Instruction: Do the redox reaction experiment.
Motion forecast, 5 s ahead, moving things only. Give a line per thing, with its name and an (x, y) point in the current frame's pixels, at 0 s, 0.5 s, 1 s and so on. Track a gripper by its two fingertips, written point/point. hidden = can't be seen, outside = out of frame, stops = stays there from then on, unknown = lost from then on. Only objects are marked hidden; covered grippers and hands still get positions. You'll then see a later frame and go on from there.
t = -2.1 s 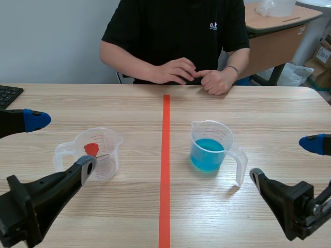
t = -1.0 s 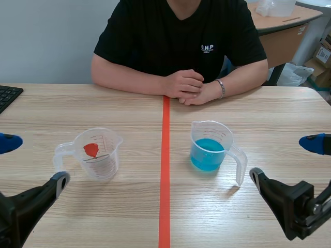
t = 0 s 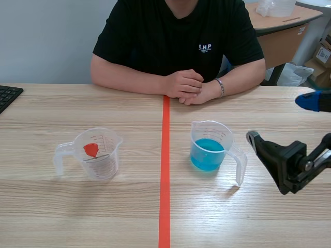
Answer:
metal plate with red tab: (96, 154) (96, 154) (96, 154) (96, 151) (96, 148) (96, 144) (98, 139) (101, 129) (124, 102) (148, 74) (180, 61)
robot's right gripper: (251, 134)/(296, 101) (185, 138)/(220, 93) (126, 163)/(153, 107) (93, 170)/(116, 115) (87, 154)/(108, 105) (93, 134)/(104, 109) (93, 118)/(94, 117) (86, 101)/(87, 100) (75, 53)/(76, 51) outside outside

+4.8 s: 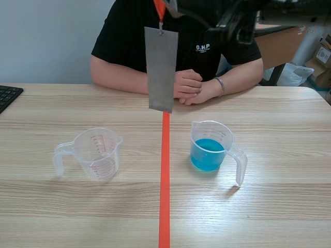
metal plate with red tab: (161, 58) (209, 65) (230, 67) (228, 68) (227, 69) stops
robot's left gripper: outside outside outside outside outside outside (41, 130)/(41, 130) (122, 117)/(122, 117) (143, 122)/(143, 122) (174, 120)/(174, 120) (184, 117)/(184, 117)
robot's right gripper: outside (238, 3)/(239, 2) (250, 15)/(251, 14) (241, 11)/(241, 10) (238, 17)/(239, 16) stops

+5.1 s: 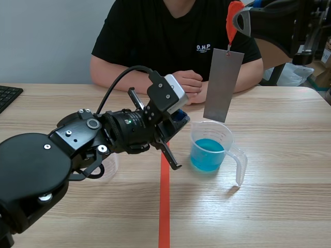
metal plate with red tab: (225, 70) (225, 70) (225, 70) (225, 70) (225, 70) (225, 70) (224, 69) (222, 81) (217, 95) (211, 116) (210, 122)
robot's left gripper: (186, 118)/(186, 118) (193, 116)/(193, 116) (194, 114)/(194, 114) (194, 114)/(194, 114) (181, 133)/(181, 133) (102, 133)/(102, 133) outside outside outside stops
robot's right gripper: (238, 17)/(239, 16) (238, 17)/(239, 16) (238, 17)/(239, 16) (238, 17)/(239, 16) (238, 17)/(239, 16) (238, 17)/(239, 16) (238, 14)/(239, 13) (236, 33)/(236, 33) (230, 52)/(231, 52) (218, 81)/(219, 81) (215, 92)/(216, 91)

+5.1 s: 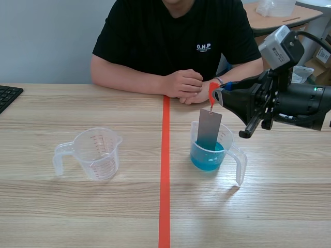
metal plate with red tab: (209, 123) (209, 123) (209, 123) (210, 121) (217, 110) (228, 92) (229, 80) (228, 77) (227, 75) stops
robot's left gripper: outside outside outside outside outside outside outside outside outside (89, 133)/(89, 133) (148, 124)/(148, 124)
robot's right gripper: (215, 92)/(216, 91) (215, 92)/(216, 91) (215, 92)/(216, 91) (215, 92)/(216, 91) (226, 71)/(227, 70) (244, 45)/(245, 44) (248, 29)/(249, 28) (247, 24)/(248, 23) stops

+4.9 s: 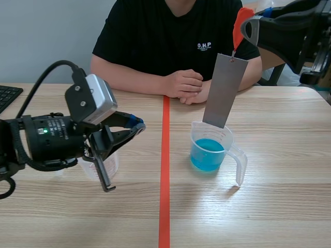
metal plate with red tab: (227, 75) (227, 75) (227, 75) (227, 75) (227, 75) (227, 75) (227, 75) (226, 76) (225, 77) (226, 79) (226, 90)
robot's left gripper: (141, 125)/(141, 125) (173, 117)/(173, 117) (192, 118)/(192, 118) (193, 117)/(193, 117) (193, 117)/(193, 117) (193, 117)/(193, 117) (183, 115)/(183, 115) (106, 105)/(106, 105) (10, 171)/(10, 171) outside outside
robot's right gripper: (247, 24)/(248, 23) (247, 24)/(248, 23) (247, 24)/(248, 23) (247, 24)/(248, 23) (247, 24)/(248, 23) (247, 24)/(248, 23) (247, 24)/(248, 23) (247, 24)/(248, 23) (245, 25)/(246, 24) (245, 30)/(246, 29) (243, 42)/(244, 41)

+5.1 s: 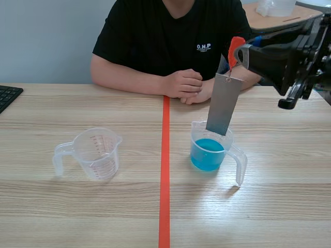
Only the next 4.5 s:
metal plate with red tab: (226, 92) (220, 107) (216, 120) (214, 125) (214, 125) (214, 125) (216, 119) (221, 104) (225, 88) (227, 70)
robot's right gripper: (239, 51)/(240, 50) (237, 69)/(238, 68) (223, 95)/(224, 94) (223, 95)/(224, 94) (223, 95)/(224, 94) (223, 95)/(224, 94) (223, 95)/(224, 94) (232, 72)/(233, 71) (238, 47)/(239, 46) (248, 15)/(249, 14)

